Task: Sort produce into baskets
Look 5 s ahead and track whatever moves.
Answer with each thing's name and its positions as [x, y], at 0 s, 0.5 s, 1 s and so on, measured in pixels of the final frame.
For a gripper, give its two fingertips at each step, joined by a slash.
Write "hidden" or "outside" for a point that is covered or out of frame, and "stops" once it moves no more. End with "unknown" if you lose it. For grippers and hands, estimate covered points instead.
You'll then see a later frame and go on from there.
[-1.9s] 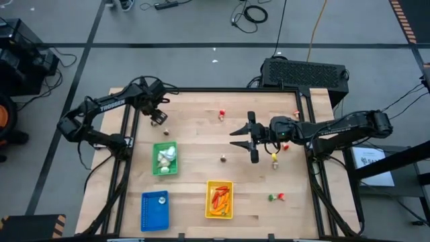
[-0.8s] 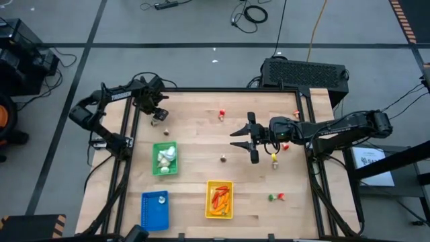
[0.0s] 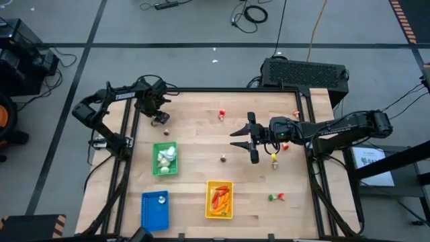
robot's left gripper: [152, 118]/[158, 122] [151, 118]/[158, 123] [152, 118]/[158, 122] [154, 118]/[158, 121] [157, 118]/[161, 120] [164, 140]/[167, 143] [162, 183]/[164, 187] [153, 208]/[154, 213] [151, 202]/[153, 209] [158, 197]/[159, 206] [189, 166]/[187, 176]
robot's right gripper: [230, 143]/[230, 136] [230, 143]/[230, 135] [230, 143]/[230, 135] [230, 142]/[230, 135] [230, 142]/[230, 135] [230, 142]/[230, 135] [230, 143]/[230, 136] [230, 143]/[230, 136] [230, 143]/[230, 136] [231, 144]/[231, 138] [252, 149]/[253, 144]

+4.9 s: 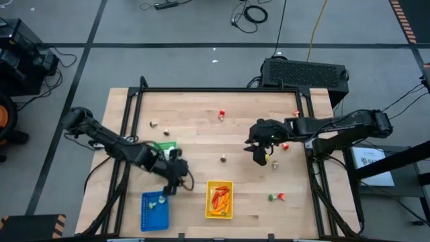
green-capped toy mushroom: [272, 198] [272, 198] hidden hidden hidden hidden hidden hidden [222, 181] [216, 178] [211, 175]
robot's left gripper: [186, 172]/[185, 182] [190, 138]/[190, 148] [198, 138]/[197, 148] [195, 147]/[194, 158] [192, 158]/[190, 169] [192, 156]/[191, 168] [190, 149]/[189, 160] [188, 154]/[187, 166] [193, 157]/[191, 168] [198, 165]/[196, 175] [202, 178]/[200, 188]
robot's right gripper: [244, 149]/[245, 143] [272, 160]/[275, 155] [271, 188]/[272, 182] [278, 197]/[277, 188] [280, 204]/[277, 194] [273, 205]/[272, 195] [272, 203]/[271, 195] [266, 203]/[265, 199] [231, 192]/[230, 187] [213, 172]/[212, 166] [208, 179]/[207, 174]

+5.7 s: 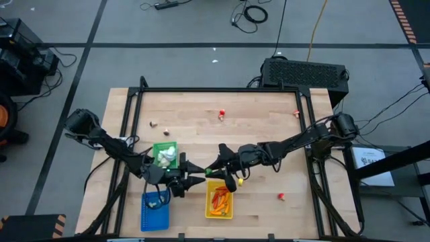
green-capped toy mushroom: [208, 172] [208, 172] [208, 172] [209, 173] [209, 174] [195, 188] [168, 207] [155, 211] [159, 210] stops
robot's left gripper: [206, 172]/[205, 180] [208, 168]/[208, 177] [208, 170]/[208, 175] [208, 174]/[208, 176] [208, 175]/[207, 177] [199, 185]/[198, 186] [164, 211]/[164, 212] [153, 209]/[152, 210] [154, 206]/[154, 211] [176, 187]/[178, 192] [194, 158]/[195, 163]
robot's right gripper: [205, 175]/[205, 170] [206, 175]/[205, 171] [206, 175]/[206, 171] [207, 177]/[206, 172] [207, 177]/[206, 167] [210, 173]/[208, 160] [211, 174]/[209, 161] [212, 179]/[211, 166] [214, 179]/[212, 166] [218, 180]/[216, 167] [218, 169]/[217, 156]

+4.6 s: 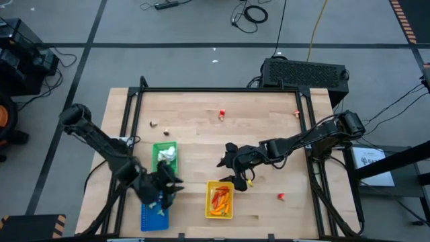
red-capped toy mushroom: [222, 113] [222, 113] hidden hidden [222, 113] hidden hidden hidden hidden hidden [161, 204]
robot's left gripper: [183, 183]/[184, 188] [195, 151]/[197, 156] [196, 136]/[197, 141] [196, 132]/[197, 137] [197, 140]/[197, 146] [196, 148]/[196, 153] [191, 144]/[192, 149] [182, 139]/[183, 144] [175, 132]/[177, 136] stops
robot's right gripper: [219, 180]/[217, 167] [218, 166]/[217, 152] [221, 130]/[226, 121] [218, 117]/[226, 112] [217, 112]/[225, 108] [219, 114]/[225, 111] [221, 113]/[223, 111] [220, 111]/[220, 111] [198, 133]/[198, 133] [176, 192]/[176, 192] [163, 205]/[163, 205]

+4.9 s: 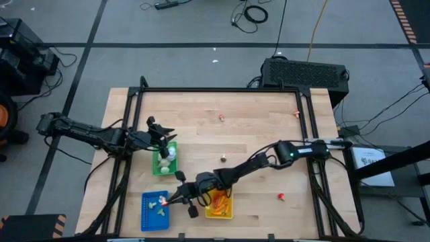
green-capped toy mushroom: [161, 212] [161, 212] [160, 214] [160, 219] stops
robot's right gripper: [166, 203]/[166, 203] [157, 209]/[157, 209] [158, 211]/[158, 208] [160, 208]/[158, 202] [204, 175]/[202, 169] [246, 154]/[245, 149] [270, 153]/[273, 149] [276, 163]/[277, 158] [275, 166]/[276, 158] [275, 166]/[276, 159] [275, 163]/[275, 163]

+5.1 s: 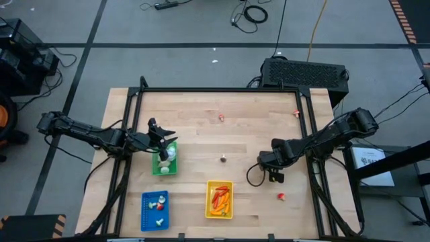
gray toy mushroom: hidden [218, 172] [198, 185] [166, 200] [156, 206] [157, 211] stops
robot's left gripper: [176, 133]/[178, 138] [176, 133]/[178, 138] [176, 133]/[178, 138] [176, 133]/[178, 138] [176, 133]/[178, 138] [176, 133]/[178, 138] [176, 133]/[178, 138] [176, 133]/[178, 138] [174, 135]/[176, 139] [158, 125]/[162, 129] [158, 125]/[162, 128]
robot's right gripper: [273, 164]/[273, 163] [235, 169]/[235, 169] [201, 181]/[201, 181] [165, 198]/[165, 198] [157, 204]/[157, 204] [158, 207]/[157, 203] [162, 205]/[160, 199] [193, 183]/[191, 177] [215, 145]/[213, 140] [218, 120]/[219, 116] [222, 118]/[222, 114]

